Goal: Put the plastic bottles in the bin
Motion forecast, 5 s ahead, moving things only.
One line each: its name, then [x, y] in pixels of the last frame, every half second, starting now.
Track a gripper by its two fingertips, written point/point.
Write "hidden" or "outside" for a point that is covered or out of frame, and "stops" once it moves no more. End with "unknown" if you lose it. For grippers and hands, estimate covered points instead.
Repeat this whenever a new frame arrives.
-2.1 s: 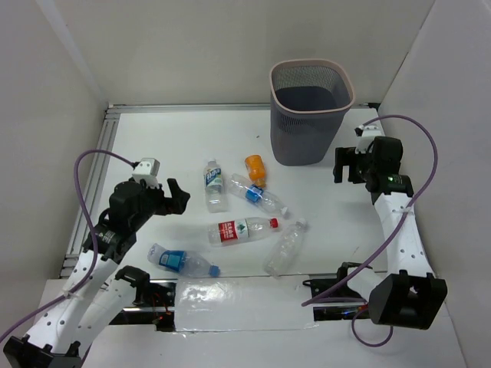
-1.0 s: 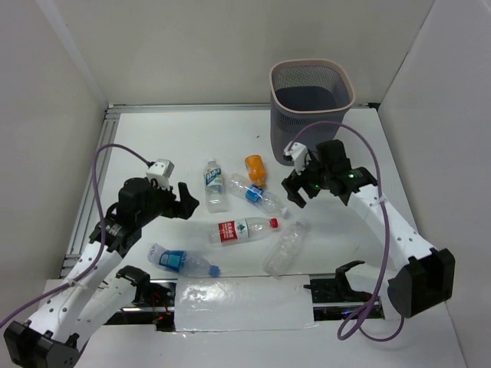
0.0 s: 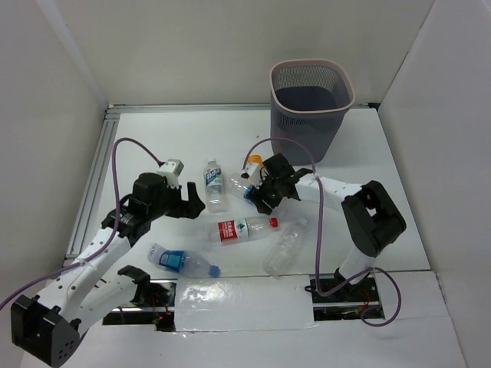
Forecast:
blue-label bottle with white cap: [257, 195] [234, 146] [283, 57] [311, 59] hidden hidden hidden hidden hidden hidden hidden
bottle with green and blue label: [215, 186] [211, 183] [211, 180] [213, 175] [213, 171] [233, 117] [282, 77] hidden hidden hidden hidden
clear unlabeled bottle: [285, 248] [285, 248] [285, 248] [285, 248] [285, 248] [285, 248] [285, 248] [285, 248] [285, 248] [285, 245] [278, 223]
robot's left gripper: [182, 201]/[204, 205] [186, 197]/[208, 201] [180, 192]/[203, 196] [186, 186]/[209, 191] [195, 185]/[208, 189] [213, 140]/[228, 145] [273, 88]/[287, 94] [295, 87]/[320, 91] [252, 100]/[281, 107] [184, 211]/[212, 208] [187, 254]/[212, 237]
robot's right gripper: [260, 210]/[267, 198] [242, 180]/[246, 167] [266, 74]/[280, 64] [299, 81]/[319, 75] [307, 99]/[324, 87] [309, 145]/[322, 126] [309, 186]/[311, 182] [306, 224]/[312, 198] [305, 241]/[299, 214] [296, 254]/[280, 236] [296, 242]/[285, 228]

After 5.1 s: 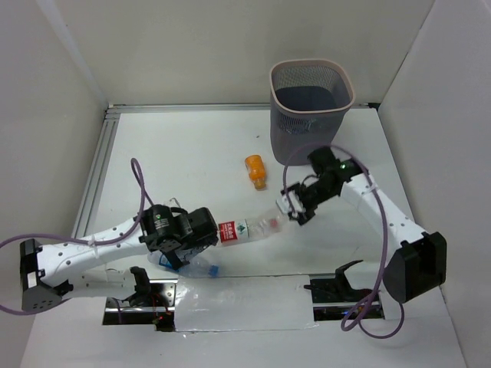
clear unlabeled bottle: [276, 219] [264, 124] hidden hidden hidden hidden hidden hidden hidden hidden hidden
blue-label bottle with blue cap: [183, 261] [183, 261] [181, 261] [179, 260] [183, 253] [201, 217] [224, 149] [255, 72] [287, 59] [286, 63] [299, 87]
robot's left gripper: [189, 261]/[213, 243] [185, 274]/[210, 257] [182, 276]/[206, 261] [179, 278]/[203, 264] [186, 269]/[204, 261] [207, 248]/[228, 240] [240, 171]/[263, 168] [260, 93]/[275, 92] [292, 81]/[305, 81] [285, 81]/[302, 80] [287, 88]/[310, 90]
robot's right gripper: [289, 220]/[280, 203] [260, 141]/[262, 119] [285, 90]/[301, 67] [292, 96]/[308, 71] [291, 139]/[299, 113] [297, 159]/[297, 158] [301, 187]/[301, 187] [303, 200]/[303, 200] [304, 205]/[304, 204] [304, 212]/[305, 207] [302, 218]/[306, 200]

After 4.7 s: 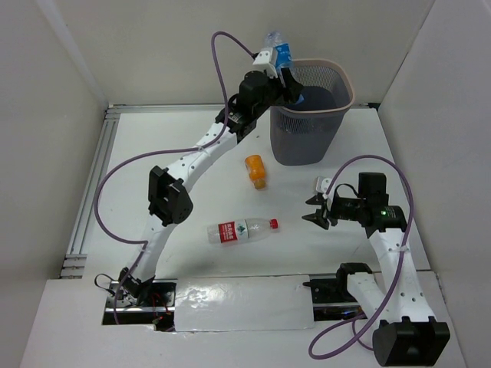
blue-label bottle with blue cap: [284, 66] [310, 104] [305, 113] [305, 114] [305, 114] hidden [305, 114] stops
red-label bottle with red cap: [242, 230] [242, 230] [242, 230] [242, 230] [235, 219] [233, 103] [293, 69] [312, 108] stops
robot's left gripper: [285, 87]/[302, 87] [288, 88]/[312, 91] [229, 110]/[256, 112] [179, 221]/[203, 218] [173, 216]/[196, 213] [190, 185]/[206, 197] [230, 191]/[254, 195] [248, 178]/[272, 178] [249, 173]/[273, 172] [241, 172]/[263, 171] [232, 176]/[248, 175]
robot's right gripper: [302, 216]/[306, 202] [301, 220]/[307, 197] [276, 235]/[271, 207] [257, 239]/[252, 215] [254, 230]/[251, 219] [246, 109]/[251, 96] [290, 93]/[311, 77] [327, 100]/[346, 85] [341, 139]/[343, 137] [333, 152]/[344, 140] [335, 153]/[335, 153]

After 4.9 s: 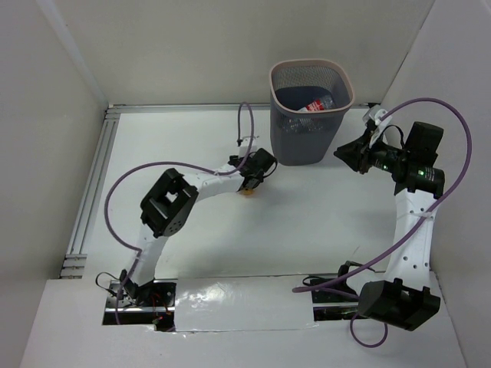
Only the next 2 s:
small orange bottle: [249, 178] [259, 113] [289, 90] [293, 112] [295, 123]
robot's left gripper: [237, 175]/[252, 174] [244, 118]/[262, 114] [286, 86]/[301, 83] [282, 78]/[305, 73] [253, 100]/[278, 103]
robot's right gripper: [335, 152]/[337, 149] [328, 175]/[328, 175] [323, 193]/[323, 193] [315, 208]/[325, 191] [318, 202]/[337, 186]

